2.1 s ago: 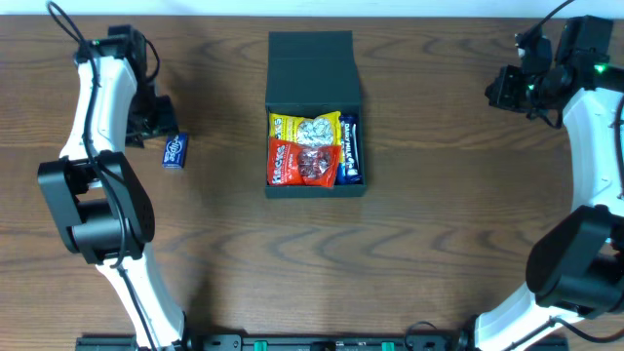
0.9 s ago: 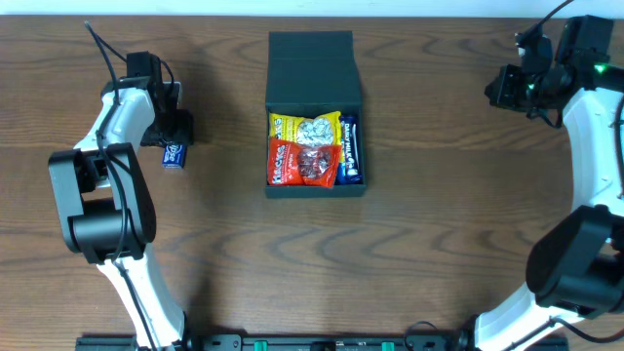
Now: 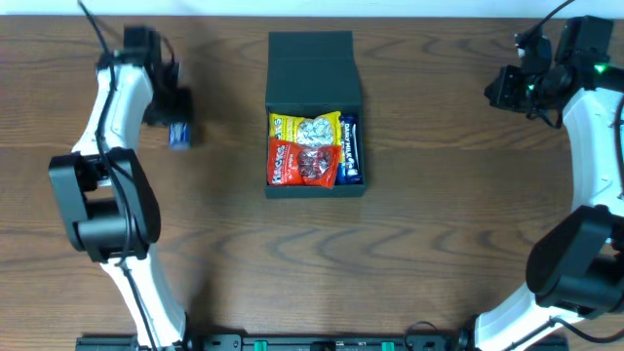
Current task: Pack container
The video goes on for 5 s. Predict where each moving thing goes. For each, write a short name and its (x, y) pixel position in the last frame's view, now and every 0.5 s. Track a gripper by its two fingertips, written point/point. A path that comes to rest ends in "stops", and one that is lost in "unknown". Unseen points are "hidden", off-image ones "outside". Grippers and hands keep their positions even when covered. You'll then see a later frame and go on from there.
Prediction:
small blue gum pack: (179, 132) (292, 99) (320, 123) (329, 141) (330, 140) (331, 139) (335, 141) stops
left gripper: (190, 122)/(169, 123) (304, 96)/(283, 91) (331, 114)/(309, 114) (347, 125)/(314, 125) (334, 125)/(308, 124) (325, 130)/(306, 128) (335, 149)/(321, 148) (332, 127)/(318, 125) (262, 85)/(249, 87) (241, 79)/(234, 84) (265, 88)/(260, 92)
right gripper: (485, 92)/(489, 102) (486, 91)/(489, 101) (485, 90)/(489, 101) (485, 90)/(489, 101) (477, 86)/(483, 99) (471, 84)/(478, 97) (472, 83)/(479, 97) (474, 81)/(478, 95) (416, 91)/(421, 102) (369, 101)/(374, 108) (361, 98)/(364, 105)

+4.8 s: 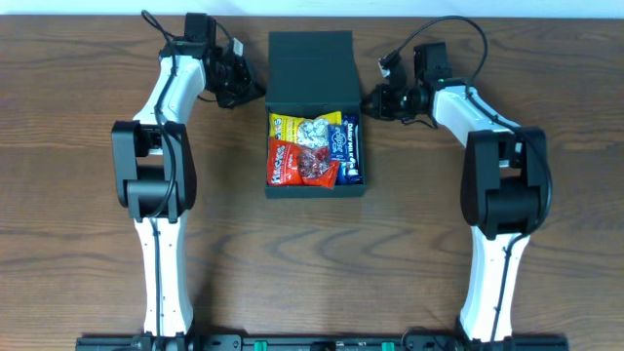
dark green box with hinged lid: (314, 114) (314, 111) (312, 101) (312, 101) (312, 123) (311, 149) stops
left gripper: (264, 91)/(259, 95) (265, 83)/(261, 88) (261, 70)/(259, 76) (257, 46)/(256, 53) (253, 64)/(250, 69) (250, 93)/(244, 97) (249, 154)/(231, 151) (253, 225)/(219, 215) (253, 278)/(206, 263) (239, 256)/(190, 251) (226, 241)/(176, 241)
right gripper: (362, 104)/(365, 110) (360, 90)/(362, 98) (360, 80)/(361, 87) (368, 58)/(368, 70) (374, 75)/(376, 85) (379, 103)/(384, 108) (390, 158)/(407, 158) (398, 226)/(430, 220) (405, 280)/(447, 270) stops

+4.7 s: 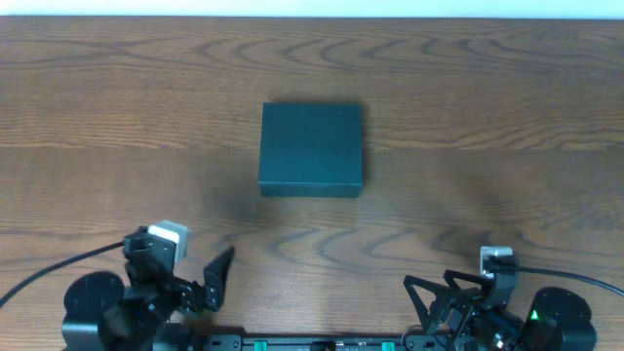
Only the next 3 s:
left gripper: (233, 248)/(183, 246) (222, 237)/(171, 238) (213, 229)/(161, 232) stops
right gripper: (405, 278)/(447, 272) (405, 278)/(446, 272) (405, 278)/(446, 272) (405, 278)/(446, 272) (405, 275)/(447, 269) (408, 262)/(452, 255) (410, 248)/(457, 242)

